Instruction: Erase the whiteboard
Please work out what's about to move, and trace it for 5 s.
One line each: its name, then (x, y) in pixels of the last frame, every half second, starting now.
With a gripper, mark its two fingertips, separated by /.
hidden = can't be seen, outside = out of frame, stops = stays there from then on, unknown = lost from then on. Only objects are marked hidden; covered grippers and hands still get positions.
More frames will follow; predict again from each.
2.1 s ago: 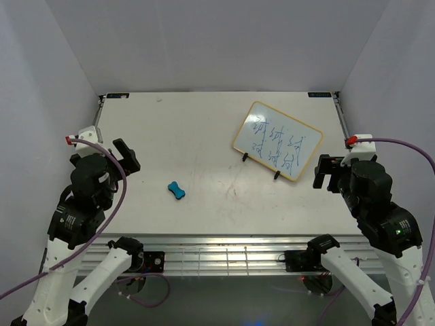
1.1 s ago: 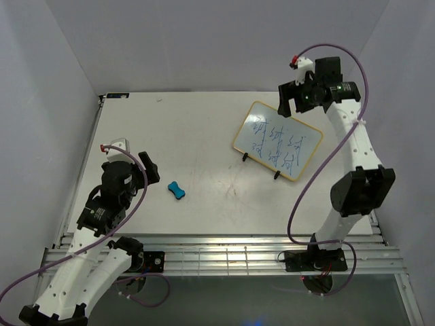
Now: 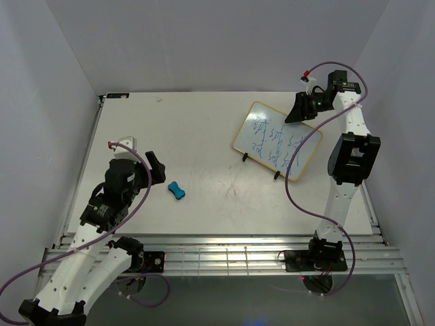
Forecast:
yellow-framed whiteboard: (278, 141) (277, 142) (276, 142) (275, 143) (275, 142) (267, 143) (244, 151) (243, 174) (247, 182) (242, 185) (241, 185)
robot's left gripper: (140, 169)/(163, 165) (140, 170)/(163, 166) (141, 170)/(163, 166) (140, 169)/(163, 166) (140, 170)/(163, 166) (139, 170)/(162, 166) (133, 172)/(156, 165) (154, 185)/(176, 178) (162, 199)/(182, 191) (166, 195)/(181, 186) (165, 192)/(181, 180)
robot's right gripper: (285, 121)/(291, 120) (285, 125)/(288, 124) (286, 121)/(287, 120) (281, 126)/(283, 125) (280, 126)/(281, 126) (285, 116)/(286, 116) (258, 120)/(259, 120) (244, 166)/(245, 166) (249, 170)/(250, 169) (243, 172)/(244, 172) (242, 173)/(242, 172)

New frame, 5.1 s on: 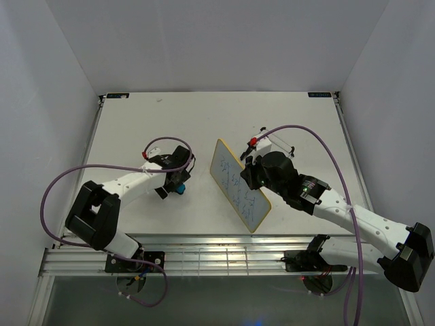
yellow-framed whiteboard: (241, 185) (241, 185) (241, 185) (241, 186) (242, 188) (248, 194) (252, 195) (252, 192) stops
blue bone-shaped eraser: (177, 187) (177, 187) (177, 187) (179, 185) (192, 175) (216, 168) (230, 171) (240, 176) (235, 170) (231, 167) (242, 178)
robot's left gripper: (165, 192)/(180, 180) (168, 190)/(179, 180) (169, 191)/(178, 182) (171, 189)/(177, 184) (192, 170)/(198, 167) (215, 166)/(220, 167) (227, 170)/(231, 172) (241, 176)/(246, 179) (233, 167)/(238, 169) (230, 165)/(234, 167) (243, 179)/(248, 182)
robot's right gripper: (242, 172)/(243, 172) (242, 173)/(243, 172) (242, 173)/(243, 172) (242, 173)/(243, 172) (244, 175)/(245, 175) (252, 181)/(252, 181) (254, 184)/(254, 184) (254, 178)/(255, 178) (253, 180)/(254, 179) (254, 180)/(255, 180) (255, 177)/(256, 176)

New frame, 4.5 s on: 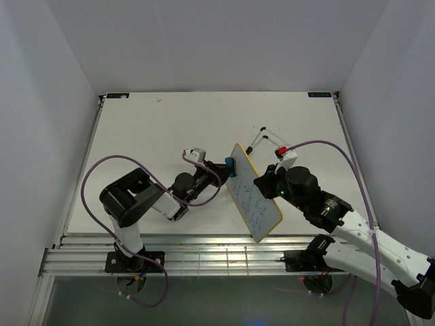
blue bone-shaped eraser: (230, 167) (243, 179) (254, 190) (244, 184) (231, 178) (240, 194) (257, 202) (263, 203) (256, 204) (256, 206) (265, 206)
robot's left gripper: (230, 165)/(234, 167) (245, 180)/(249, 183) (254, 189)/(258, 192) (251, 187)/(255, 191) (229, 174)/(233, 175) (238, 194)/(243, 197) (259, 200)/(264, 205) (261, 202)/(266, 208) (251, 200)/(256, 205) (254, 205)/(258, 210) (267, 203)/(271, 209)
robot's right gripper: (254, 180)/(255, 180) (255, 176)/(256, 176) (256, 175)/(257, 175) (254, 176)/(255, 176) (252, 181)/(253, 181) (252, 179)/(253, 179) (255, 174)/(257, 174) (258, 176)/(259, 176) (262, 178)/(262, 178) stops

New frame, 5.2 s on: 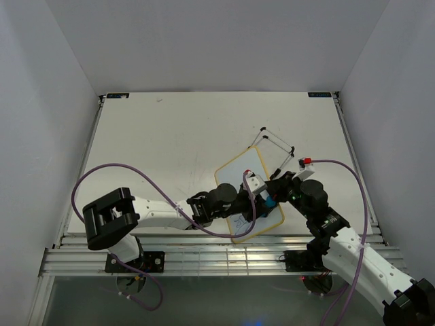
yellow-framed whiteboard: (249, 194) (253, 194) (254, 193) (256, 192) (257, 191) (259, 192) (261, 190) (260, 185) (257, 182) (254, 186) (256, 188)
blue bone-shaped eraser: (270, 205) (254, 190) (262, 203) (259, 204) (243, 194) (231, 183) (238, 183) (253, 207) (258, 220) (236, 201) (245, 209)
robot's left gripper: (266, 203)/(270, 208) (250, 187)/(255, 190) (256, 195)/(260, 199) (273, 213)/(276, 219) (251, 196)/(255, 200) (227, 179)/(232, 180) (233, 178)/(237, 179) (252, 206)/(256, 210) (258, 219)/(262, 223) (230, 194)/(235, 195) (236, 193)/(241, 195)
robot's right gripper: (263, 182)/(264, 182) (266, 182)/(267, 182) (268, 181)/(269, 181) (269, 180)/(270, 180) (270, 180)/(271, 180) (269, 180)/(270, 180) (271, 181)/(272, 181) (271, 173)/(272, 173) (266, 169)/(267, 170) (265, 174)/(265, 174) (268, 174)/(269, 175)

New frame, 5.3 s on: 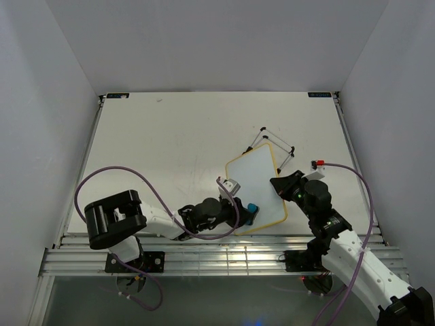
yellow-framed whiteboard: (256, 189) (258, 189) (259, 190) (259, 190) (259, 188) (257, 191) (254, 194) (257, 194) (260, 191) (264, 177) (269, 163)
blue bone-shaped eraser: (251, 214) (260, 215) (255, 213) (240, 217) (237, 218) (239, 213) (241, 208) (238, 204) (221, 196) (206, 196) (192, 196)
robot's left gripper: (250, 213)/(254, 216) (259, 214)/(264, 218) (251, 211)/(256, 215) (239, 216)/(243, 217) (235, 219)/(240, 219) (238, 215)/(244, 216) (237, 205)/(243, 207) (262, 209)/(268, 212) (211, 193)/(217, 193) (184, 195)/(190, 193) (179, 195)/(199, 188)
robot's right gripper: (272, 179)/(272, 179) (274, 180)/(275, 180) (275, 180)/(275, 181) (275, 180)/(275, 180) (274, 178)/(275, 178) (271, 183)/(271, 183) (269, 184)/(270, 185) (267, 184)/(268, 184) (270, 180)/(271, 180) (269, 168)/(269, 167) (268, 150)/(269, 149)

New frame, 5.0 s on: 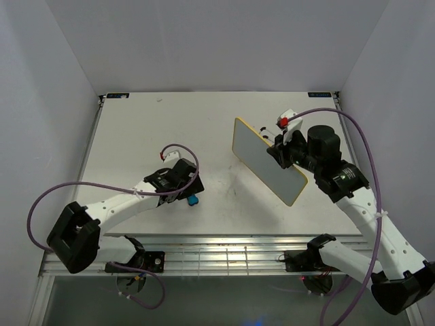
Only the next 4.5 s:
yellow-framed whiteboard: (269, 162) (278, 141) (275, 142) (274, 146) (277, 146) stops
robot's left gripper: (179, 194)/(199, 187) (177, 187)/(199, 186) (166, 180)/(187, 183) (169, 180)/(190, 184) (170, 180)/(190, 184) (171, 181)/(192, 184) (170, 180)/(191, 184) (153, 172)/(176, 169) (130, 148)/(155, 141) (106, 162)/(132, 153)
robot's right gripper: (269, 148)/(269, 147) (278, 124)/(279, 123) (274, 125)/(275, 125) (276, 132)/(277, 132) (275, 135)/(286, 127) (277, 135)/(292, 126) (280, 127)/(296, 119) (292, 117)/(318, 114) (309, 163)/(336, 163) (316, 173)/(344, 172)

